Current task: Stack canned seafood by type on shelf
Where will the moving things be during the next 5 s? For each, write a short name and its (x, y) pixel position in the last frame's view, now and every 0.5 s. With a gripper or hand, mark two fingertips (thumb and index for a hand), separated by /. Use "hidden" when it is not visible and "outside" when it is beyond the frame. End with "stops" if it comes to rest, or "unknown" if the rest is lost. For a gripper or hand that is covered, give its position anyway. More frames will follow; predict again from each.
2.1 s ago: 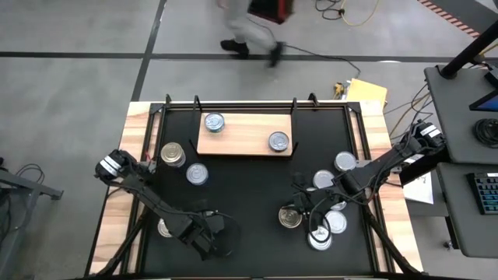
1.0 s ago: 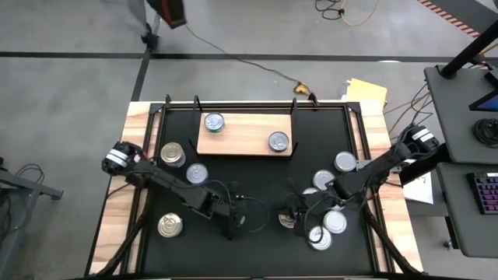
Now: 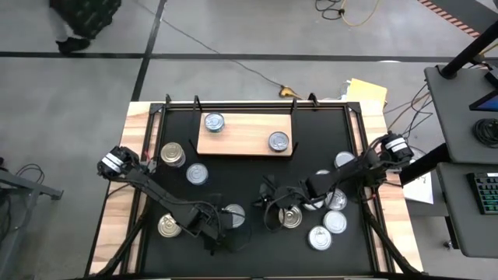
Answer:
blue-labelled tuna can: (233, 215) (233, 215) (230, 217) (225, 219) (226, 219) (226, 219) (242, 209) (255, 210) (263, 218) (263, 221) (258, 206)
red and black power station: (87, 8) (55, 28) (66, 50) (72, 57) (67, 56) (71, 63) stops
black power cord with yellow plug: (212, 50) (177, 62) (177, 72) (179, 74) (181, 77) stops
left gripper: (229, 210)/(226, 227) (227, 212)/(226, 227) (224, 213)/(224, 226) (221, 215)/(221, 225) (222, 215)/(221, 224) (221, 215)/(220, 225) (223, 214)/(219, 233) (232, 215)/(226, 236) (237, 215)/(231, 230) (238, 208)/(235, 217) (243, 200)/(243, 208)
right gripper: (254, 199)/(253, 205) (252, 198)/(252, 206) (247, 198)/(249, 210) (239, 201)/(242, 215) (235, 207)/(237, 219) (234, 210)/(235, 220) (250, 202)/(250, 210) (263, 203)/(265, 212) (273, 210)/(275, 219) (274, 212)/(275, 220) (268, 201)/(265, 208)
human hand: outside (40, 6)/(35, 10) (52, 23)/(49, 29) (58, 32)/(56, 38) (54, 34)/(49, 39) (59, 39)/(54, 43) (52, 35)/(50, 42) outside outside outside outside

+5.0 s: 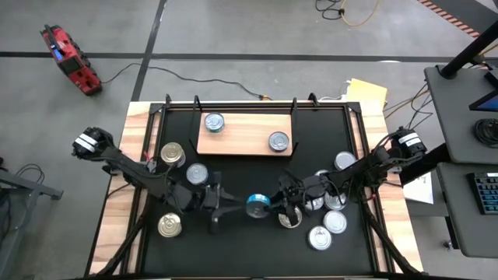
blue-labelled tuna can: (258, 206) (254, 202) (248, 201) (248, 200) (247, 199) (241, 191) (236, 188) (235, 187) (236, 188) (236, 184) (239, 174)
left gripper: (243, 200)/(243, 208) (236, 194)/(235, 206) (241, 191)/(240, 201) (242, 191)/(241, 200) (243, 190)/(242, 199) (238, 183)/(238, 190) (233, 184)/(233, 188) (233, 184)/(233, 187) (234, 184)/(233, 188) (233, 183)/(232, 188) (228, 176)/(228, 184)
right gripper: (268, 201)/(265, 208) (263, 198)/(261, 205) (258, 193)/(255, 204) (257, 192)/(255, 204) (257, 191)/(255, 204) (260, 189)/(261, 203) (265, 201)/(269, 213) (258, 199)/(262, 207) (241, 187)/(245, 195) (238, 184)/(241, 190) (242, 173)/(244, 180)

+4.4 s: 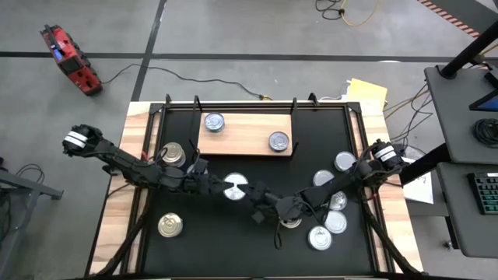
blue-labelled tuna can: (235, 186) (238, 176) (242, 166) (236, 167) (233, 156) (235, 152) (237, 148) (239, 143) stops
left gripper: (233, 184)/(233, 188) (229, 177)/(229, 185) (225, 170)/(225, 182) (215, 165)/(214, 180) (210, 155)/(209, 171) (211, 155)/(211, 170) (213, 155)/(213, 170) (214, 155)/(215, 169) (214, 155)/(216, 169) stops
right gripper: (237, 186)/(240, 192) (241, 175)/(243, 182) (244, 164)/(246, 172) (238, 165)/(240, 170) (237, 153)/(240, 159) (237, 149)/(239, 156) (237, 145)/(239, 153) (237, 141)/(239, 149) (238, 139)/(239, 151) (241, 136)/(238, 152) (247, 132)/(244, 151)

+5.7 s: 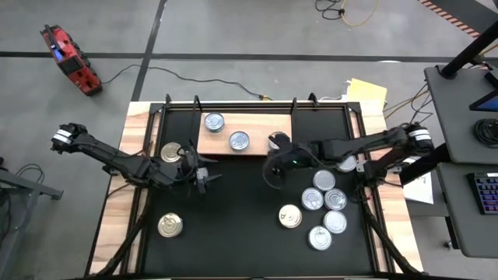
silver-topped can: (197, 173) (197, 173) (197, 173) (197, 173) (197, 173) (197, 173) hidden hidden (218, 193) (214, 194) (205, 190)
left gripper: (218, 161)/(222, 175) (217, 165)/(217, 181) (216, 169)/(212, 188) (214, 172)/(207, 192) (209, 169)/(200, 188) (204, 168)/(194, 186) (206, 170)/(197, 188) (211, 173)/(203, 193) (218, 182)/(212, 203) (213, 187)/(207, 205) (206, 186)/(201, 202)
right gripper: (269, 137)/(267, 156) (276, 151)/(273, 171) (282, 166)/(279, 186) (287, 177)/(284, 198) (287, 178)/(284, 198) (287, 179)/(285, 199) (287, 178)/(285, 199) (287, 178)/(285, 199) (287, 176)/(284, 198) (288, 174)/(283, 194) (288, 173)/(282, 193)

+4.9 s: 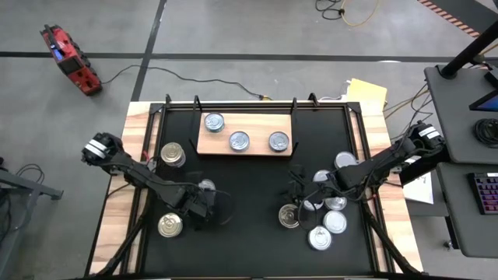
silver-topped can: (205, 190) hidden hidden (209, 199) (210, 203) (210, 206) (211, 208) (211, 208) (211, 205) (211, 201) hidden
left gripper: (205, 187)/(201, 202) (207, 184)/(201, 201) (207, 184)/(201, 201) (211, 191)/(205, 210) (210, 196)/(204, 214) (208, 201)/(204, 218) (204, 204)/(203, 220) (206, 203)/(205, 220) (207, 200)/(206, 217) (208, 197)/(206, 212) (213, 195)/(209, 213)

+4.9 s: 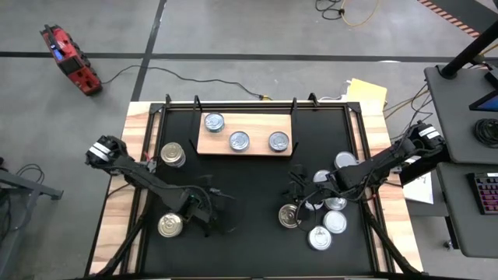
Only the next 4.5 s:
silver-topped can: hidden hidden hidden (211, 215) (211, 214) (210, 211) (210, 210) (209, 205) stops
left gripper: (212, 194)/(208, 212) (217, 200)/(212, 218) (217, 204)/(212, 223) (212, 206)/(207, 225) (209, 208)/(205, 224) (207, 206)/(204, 222) (208, 206)/(204, 221) (205, 203)/(204, 216) (203, 199)/(202, 212) (201, 196)/(200, 210)

